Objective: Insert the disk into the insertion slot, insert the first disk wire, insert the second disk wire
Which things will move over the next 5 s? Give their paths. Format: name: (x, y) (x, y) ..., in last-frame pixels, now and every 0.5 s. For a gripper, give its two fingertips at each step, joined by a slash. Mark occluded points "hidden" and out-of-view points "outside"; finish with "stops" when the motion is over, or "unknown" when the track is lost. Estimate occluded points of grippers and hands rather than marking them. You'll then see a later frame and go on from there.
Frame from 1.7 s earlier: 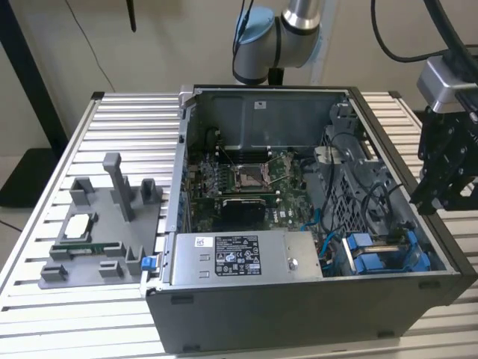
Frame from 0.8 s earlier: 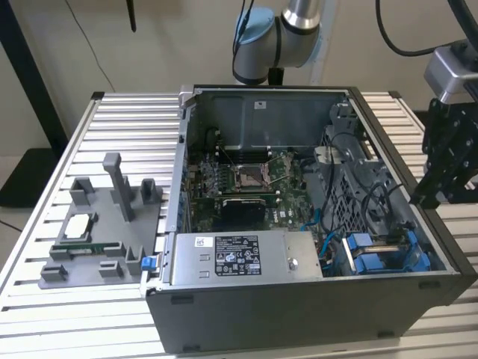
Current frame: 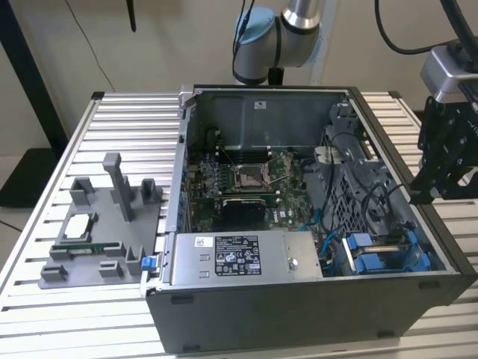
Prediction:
black disk cable: (385, 194) (385, 194) (385, 194) (383, 194) (380, 192) (377, 190) (375, 187) (373, 189) (371, 192) stops
black two-finger gripper: (413, 197)/(417, 202) (413, 197)/(418, 202) (413, 197)/(417, 203) (409, 197)/(412, 202) (405, 196)/(407, 201) (400, 193)/(403, 198) (395, 189)/(398, 194) (388, 190)/(392, 195) (381, 192)/(385, 197) (377, 195)/(381, 201) (378, 199)/(382, 205)

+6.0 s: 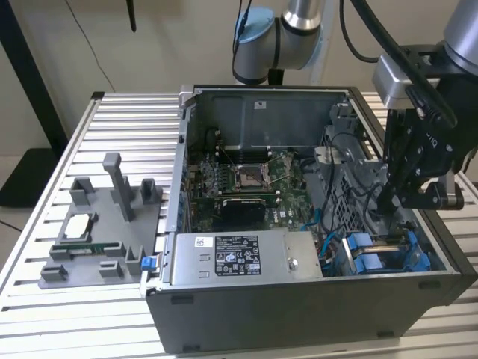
black two-finger gripper: (380, 207)/(385, 213) (381, 209)/(385, 215) (382, 210)/(386, 216) (382, 214)/(387, 220) (382, 216)/(387, 222) (382, 218)/(387, 224) (383, 221)/(387, 227) (383, 225)/(388, 231) (384, 230)/(389, 235) stops

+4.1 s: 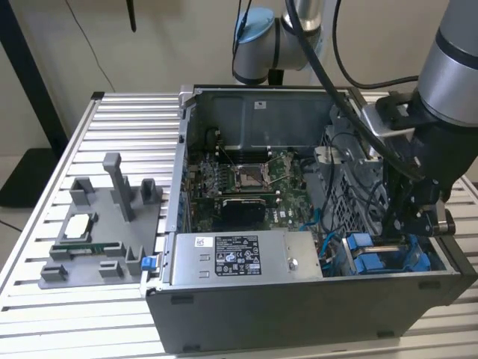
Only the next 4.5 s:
black two-finger gripper: (385, 230)/(389, 236) (384, 231)/(389, 237) (384, 232)/(388, 238) (384, 232)/(388, 238) (384, 232)/(388, 238) (383, 233)/(388, 239) (381, 229)/(388, 241) (383, 222)/(392, 235) (389, 212)/(397, 224) (395, 198)/(403, 211)

